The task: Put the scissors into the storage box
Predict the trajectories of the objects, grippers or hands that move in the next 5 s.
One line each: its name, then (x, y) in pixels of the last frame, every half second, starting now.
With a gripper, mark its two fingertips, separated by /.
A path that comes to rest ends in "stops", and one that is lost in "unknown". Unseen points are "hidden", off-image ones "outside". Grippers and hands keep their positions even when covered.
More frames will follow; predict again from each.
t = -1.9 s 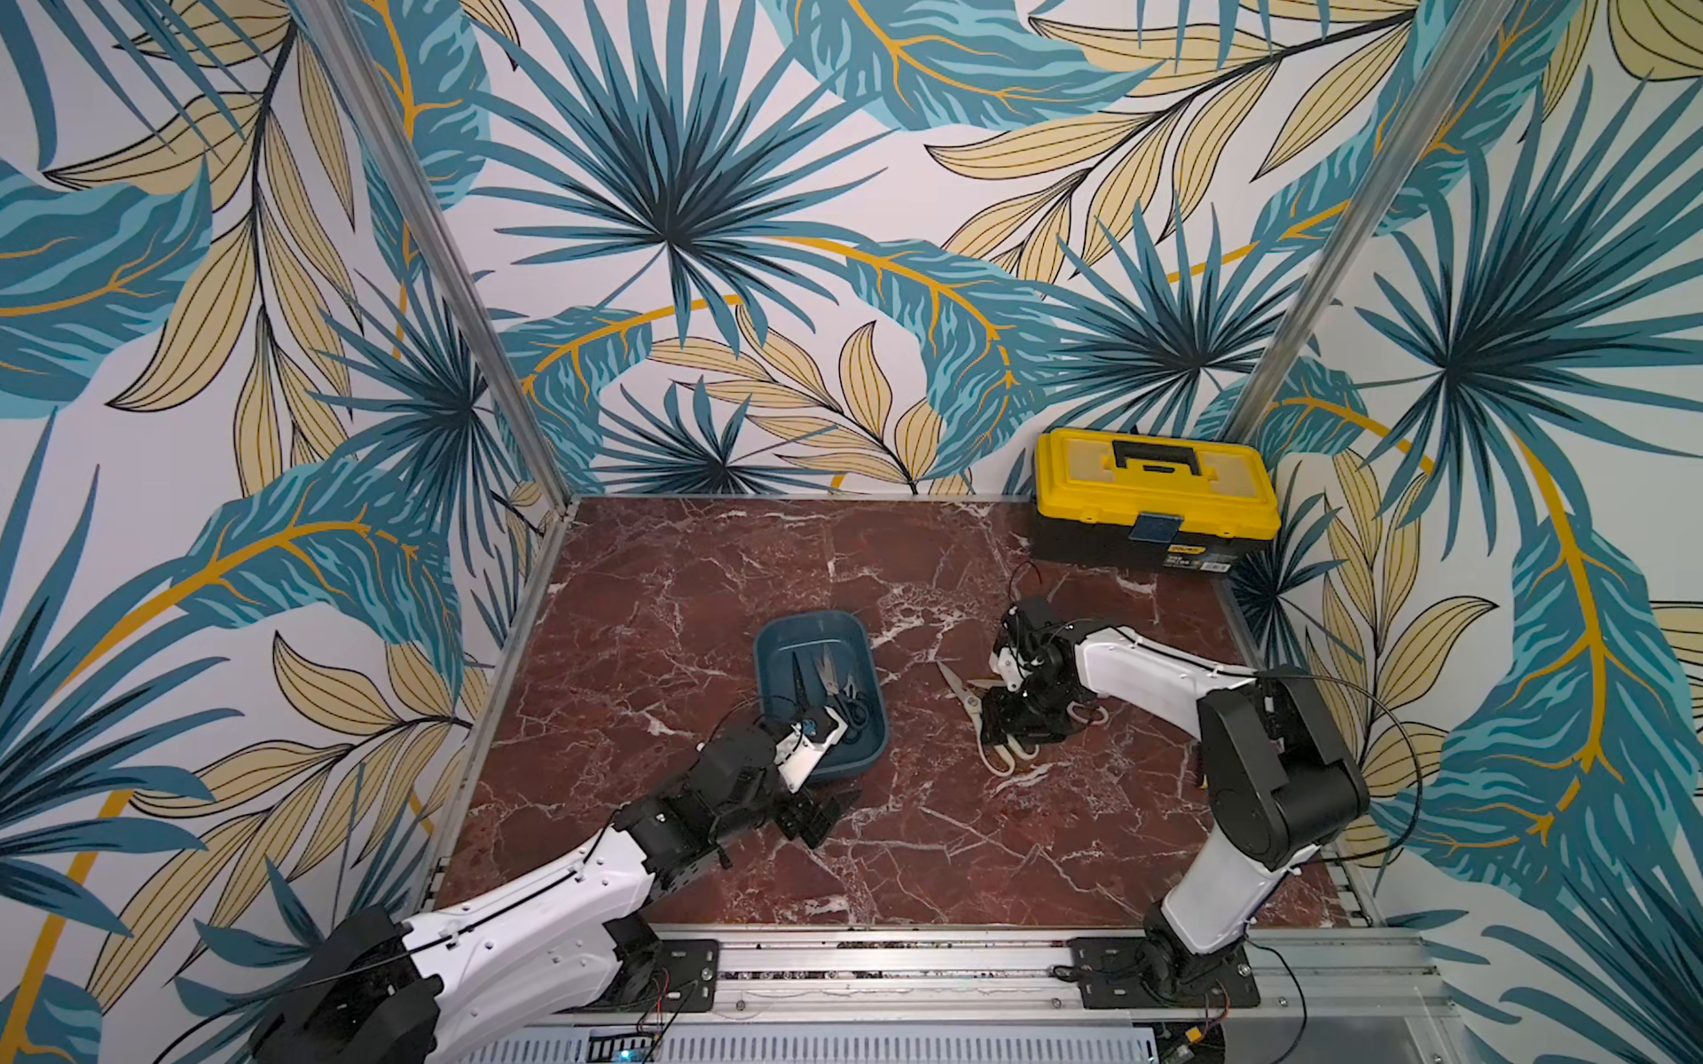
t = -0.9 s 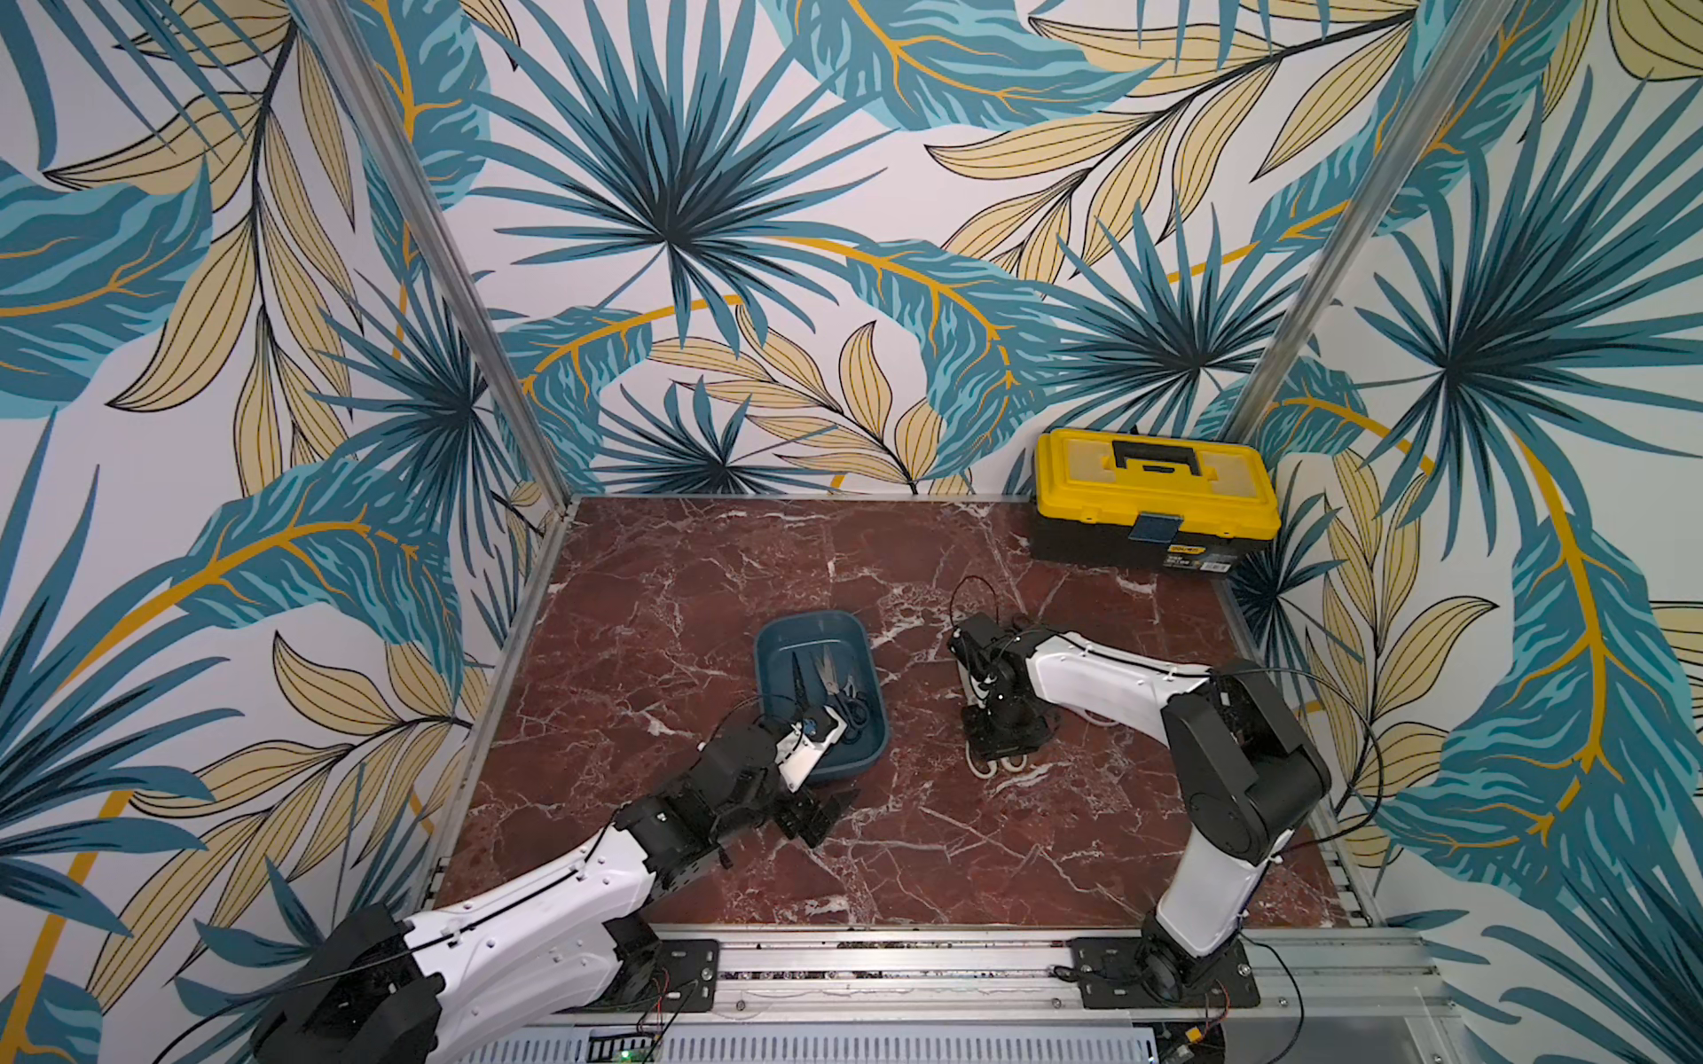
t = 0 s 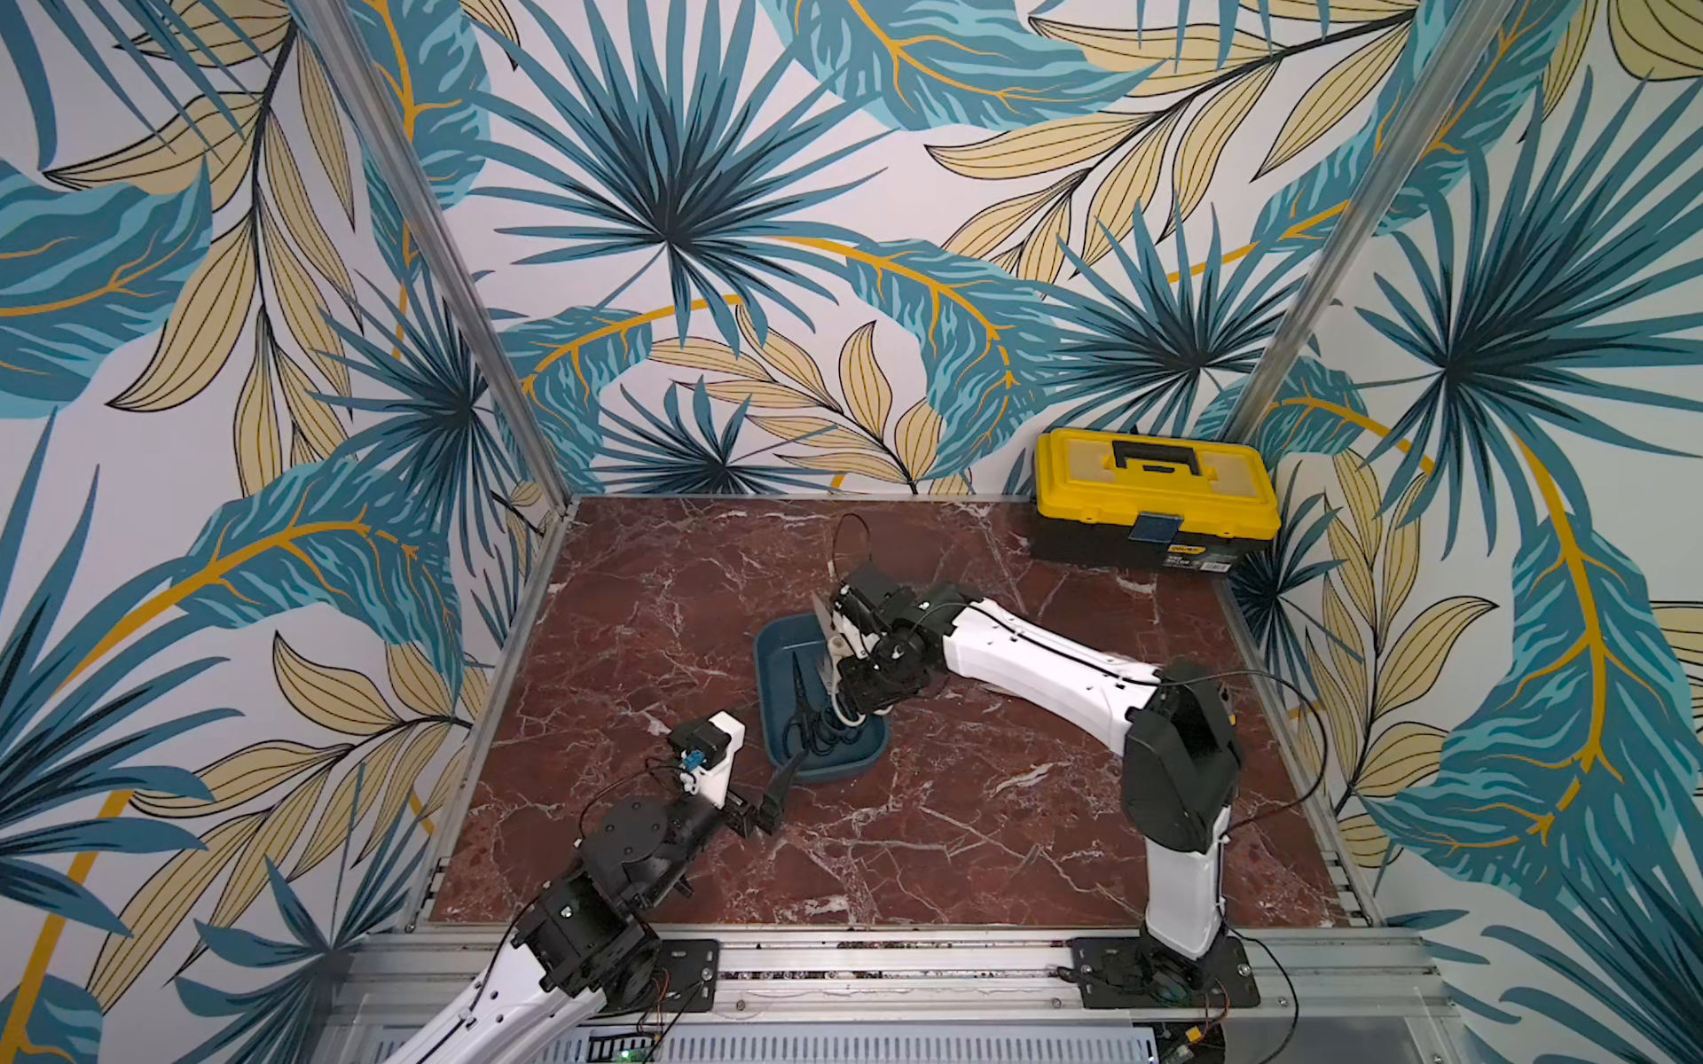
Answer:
cream-handled scissors: (843, 668) (826, 685) (808, 703) stops
pale pink scissors: (1059, 697) (1059, 697) (1059, 697) (1059, 697) (1059, 697) (1059, 697) (1059, 697) (1059, 697) (1059, 697) (1022, 720) (968, 769)
left gripper: (697, 724)/(793, 769) (698, 721)/(793, 769) (699, 719)/(793, 769) (796, 701)/(877, 759) (880, 686)/(949, 749) (868, 684)/(939, 746) (857, 682)/(929, 743) (850, 677)/(924, 734) (839, 676)/(914, 731) stops
right gripper: (835, 700)/(868, 694) (871, 663)/(905, 661) (906, 627)/(943, 629) (995, 644)/(1038, 652) (1061, 673)/(1109, 687) (1042, 691)/(1092, 706) (1024, 708)/(1074, 724) (1050, 672)/(1099, 686) (1066, 663)/(1114, 678) (1030, 700)/(1077, 718) (968, 737)/(1017, 758)

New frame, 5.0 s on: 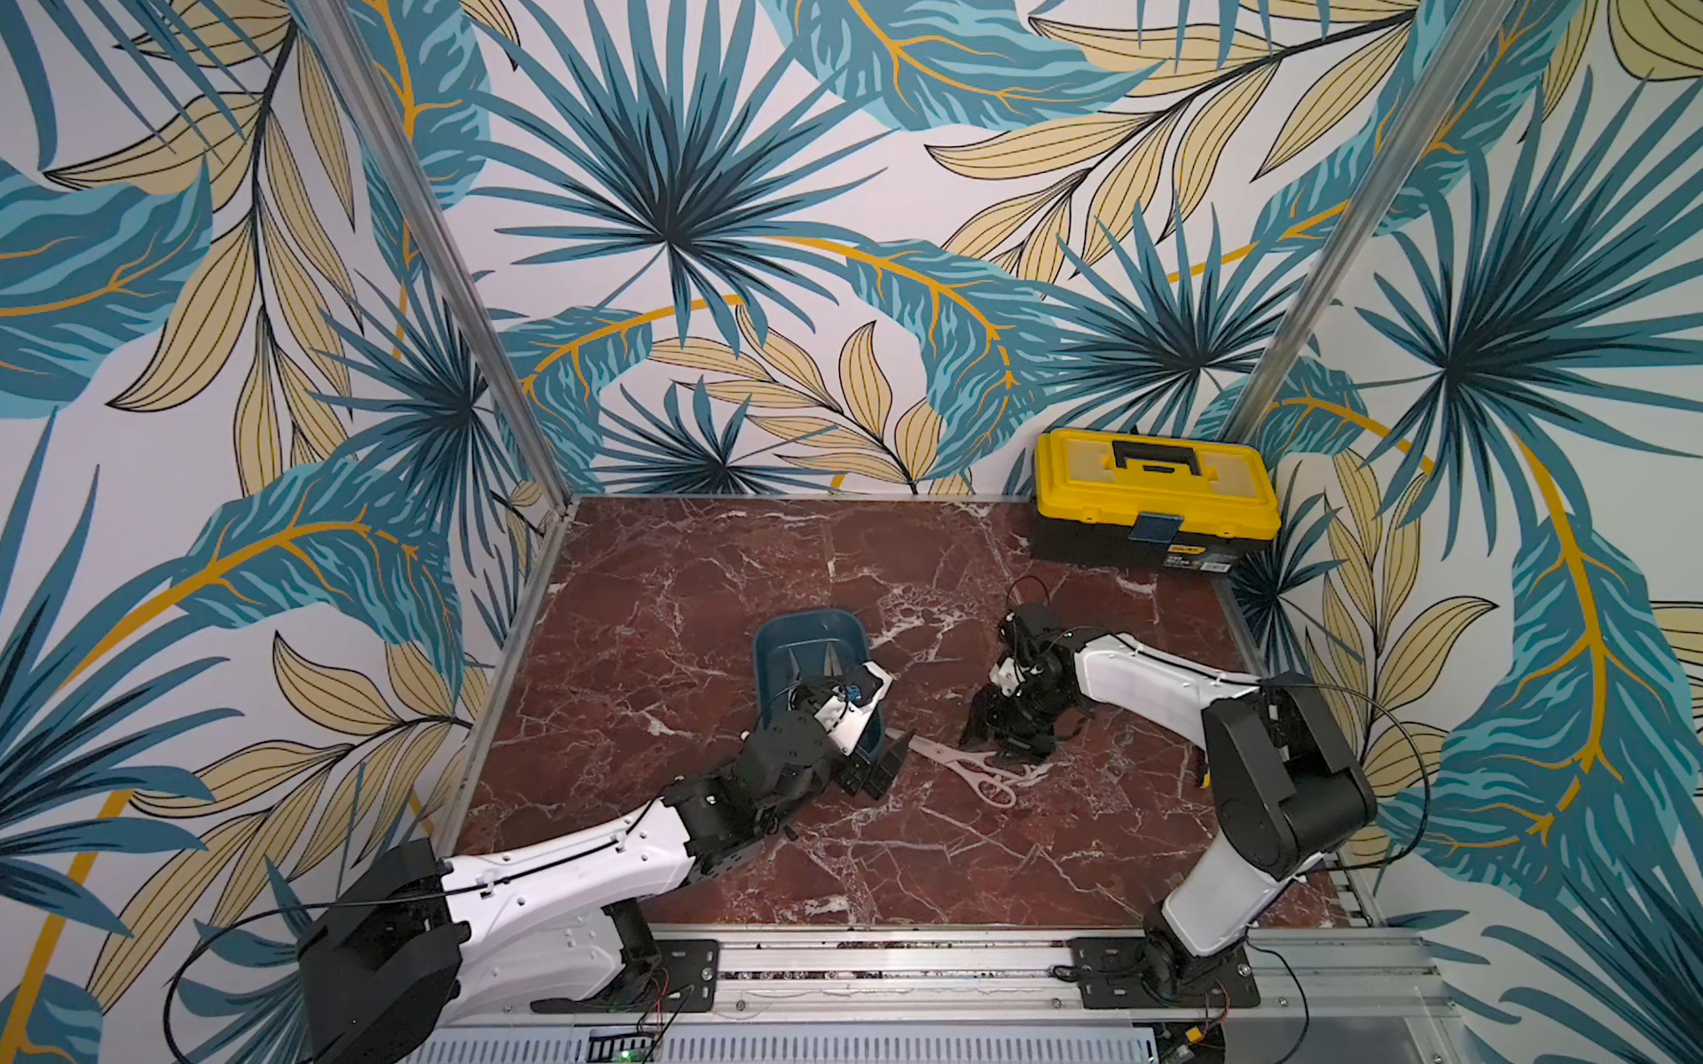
pale pink scissors: (968, 769) (968, 769) (966, 769) (955, 766) (952, 770) (948, 782) (945, 783) (958, 778) (963, 775) (915, 703) (825, 670)
left gripper: (835, 676)/(913, 731) (835, 676)/(910, 734) (822, 686)/(899, 742) (793, 686)/(878, 737) (794, 686)/(879, 737) (800, 686)/(883, 741) (795, 686)/(879, 740) (793, 686)/(878, 741) (789, 686)/(876, 738) (708, 680)/(804, 706) (623, 692)/(724, 676)
right gripper: (968, 737)/(1017, 758) (996, 724)/(1034, 718) (987, 755)/(1022, 742) (971, 771)/(1006, 761) (967, 775)/(1002, 764) (957, 783)/(996, 768) (957, 799)/(997, 789) (956, 805)/(992, 795) (955, 804)/(990, 793) (913, 737)/(946, 728) (820, 705)/(851, 697)

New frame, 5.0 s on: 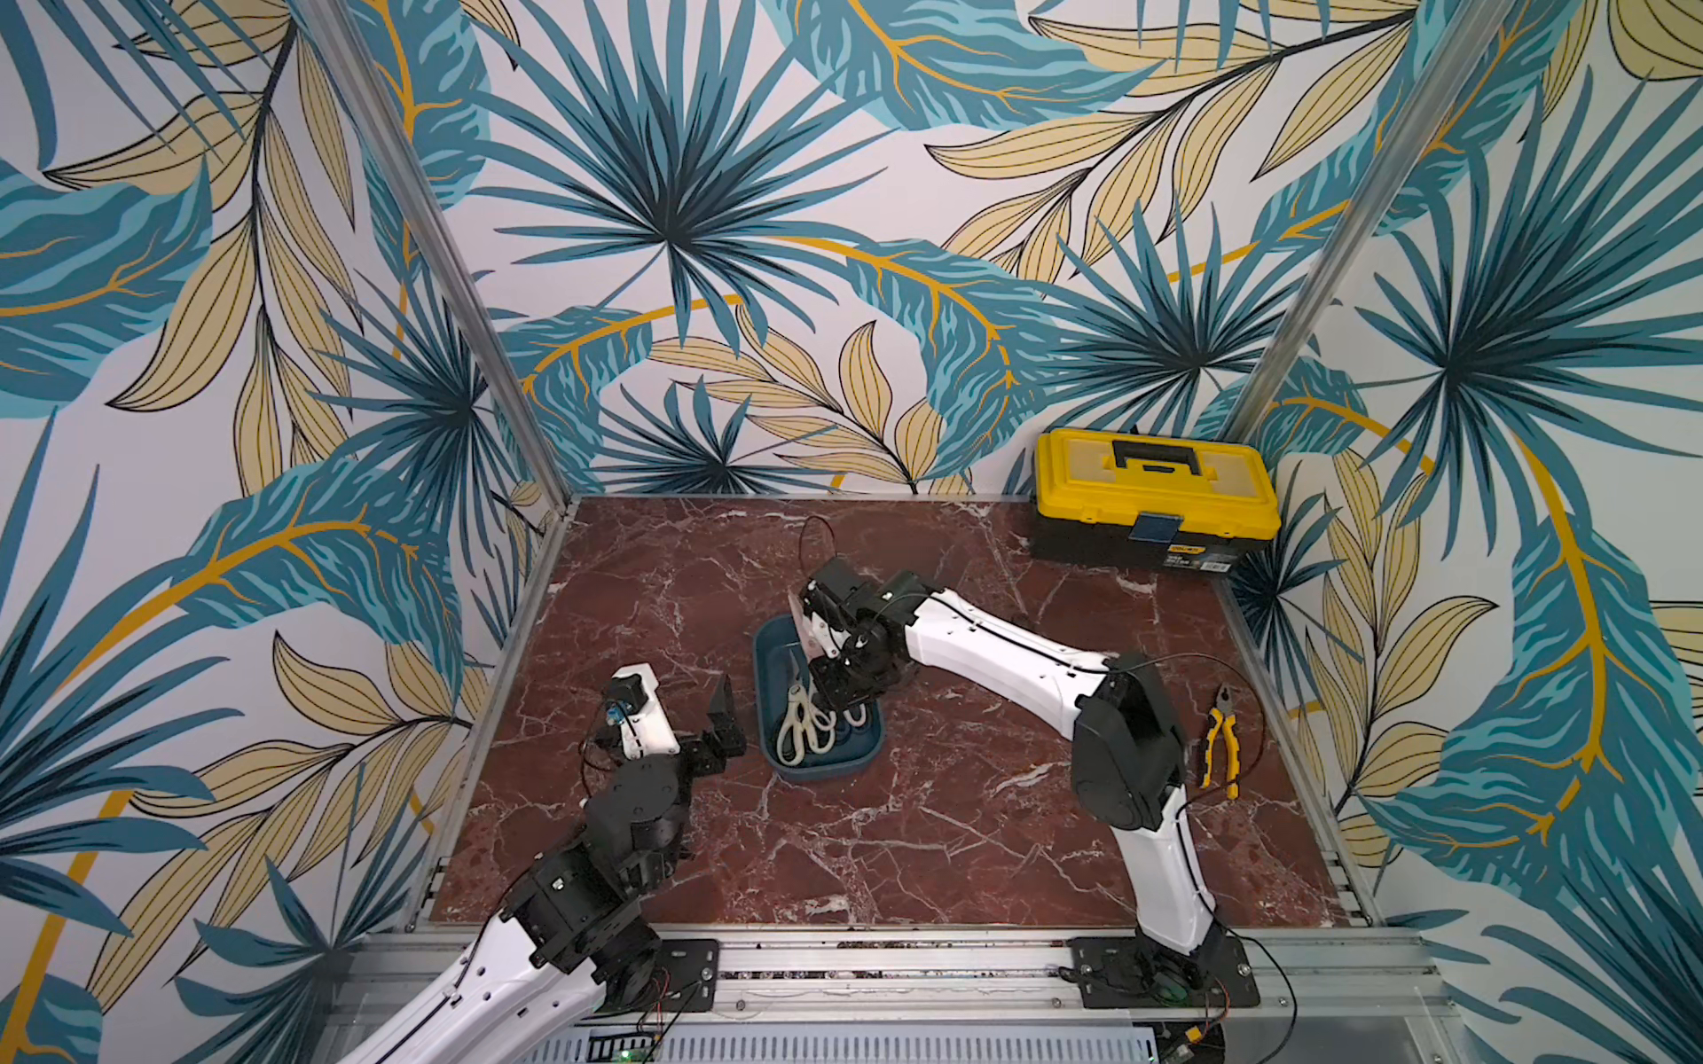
pale pink scissors: (825, 670) (825, 684) (825, 699) (826, 701) (830, 708) stops
left gripper: (623, 692)/(724, 676) (675, 663)/(775, 667) (728, 635)/(827, 658) (756, 622)/(831, 648) (770, 633)/(851, 655) (761, 612)/(849, 640) (733, 642)/(827, 661) (718, 664)/(814, 680) stops
right gripper: (820, 705)/(851, 697) (885, 670)/(921, 666) (951, 635)/(990, 635) (1082, 629)/(1132, 641) (1103, 651)/(1150, 668) (1037, 624)/(1076, 628) (1013, 627)/(1047, 621) stops

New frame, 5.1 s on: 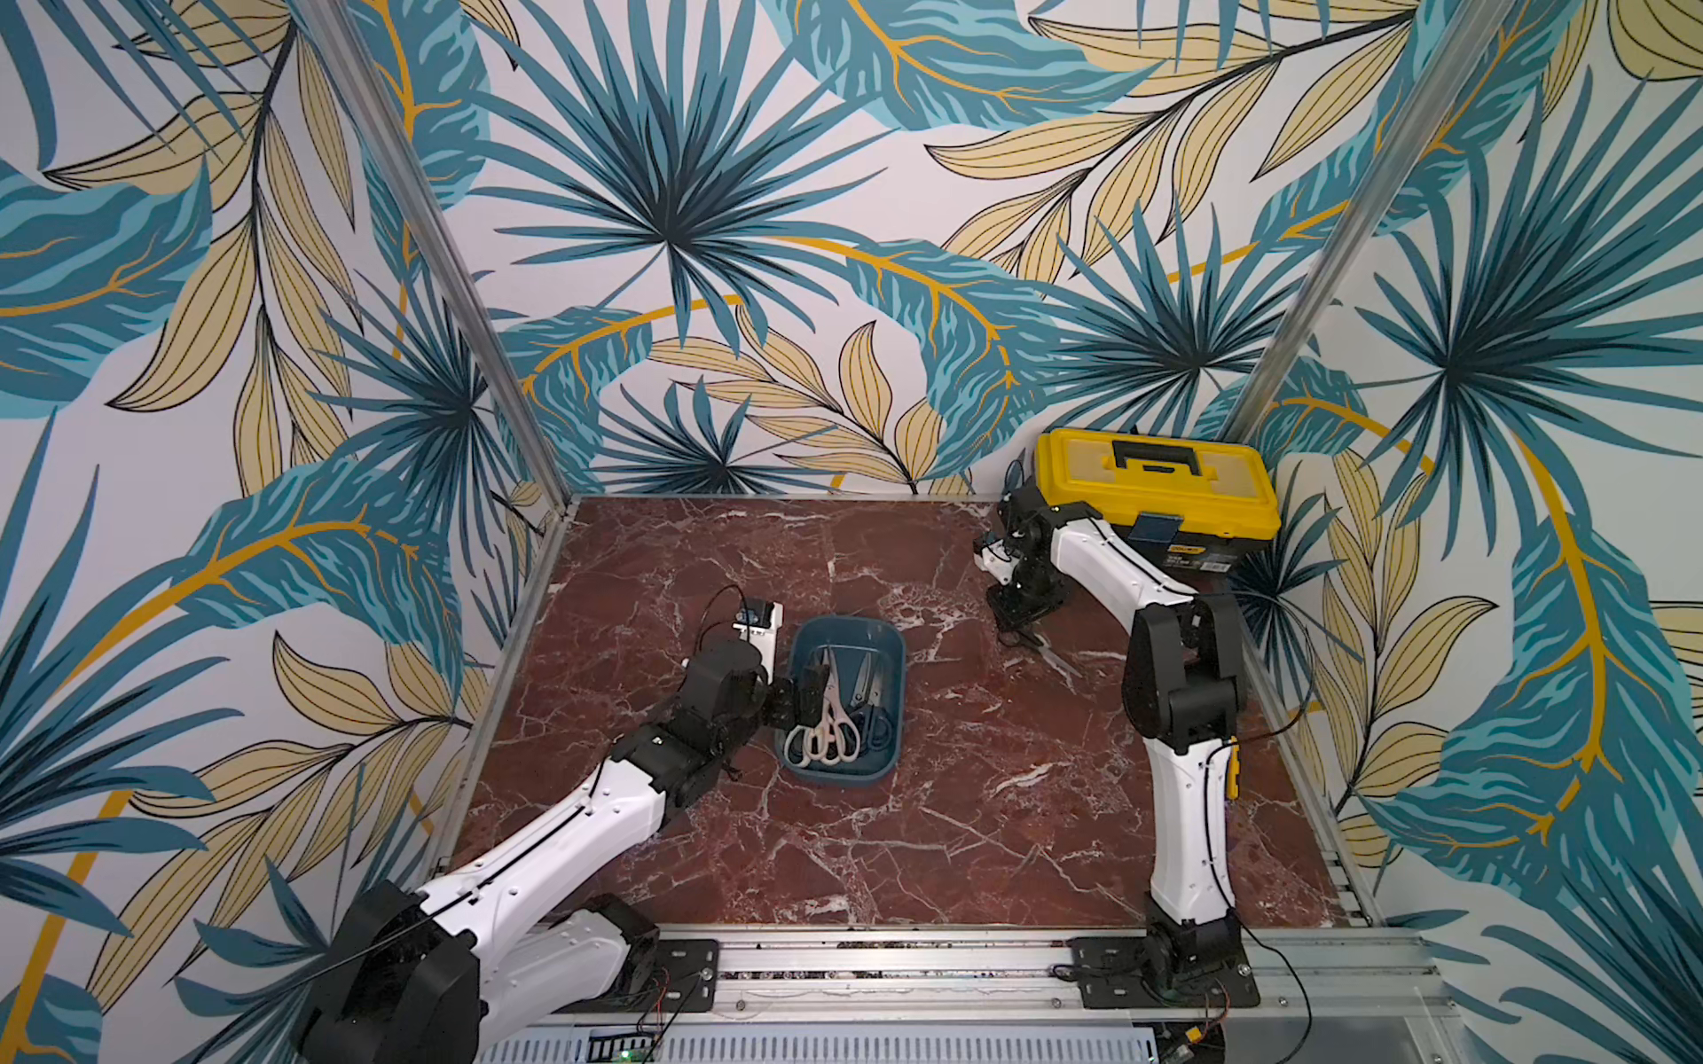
black-handled scissors: (1038, 649) (1040, 649) (1040, 657) (1006, 708) (1009, 708) (1009, 701) (996, 678) (897, 657) (865, 686) stops
left gripper: (726, 657)/(822, 673) (726, 652)/(822, 668) (726, 652)/(822, 668) (735, 652)/(830, 668) (740, 652)/(835, 668) (733, 649)/(829, 665) (719, 645)/(815, 659) (673, 654)/(774, 660) (665, 660)/(766, 660) (596, 686)/(705, 665) (604, 669)/(709, 663)
right gripper: (1003, 630)/(1035, 622) (1001, 633)/(1032, 622) (1006, 649)/(1035, 638) (990, 689)/(1014, 686) (990, 689)/(1014, 686) (990, 682)/(1014, 680) (977, 660)/(1003, 657) (878, 636)/(905, 633) (846, 662)/(881, 662) (977, 609)/(1019, 609) (1041, 638)/(1110, 638)

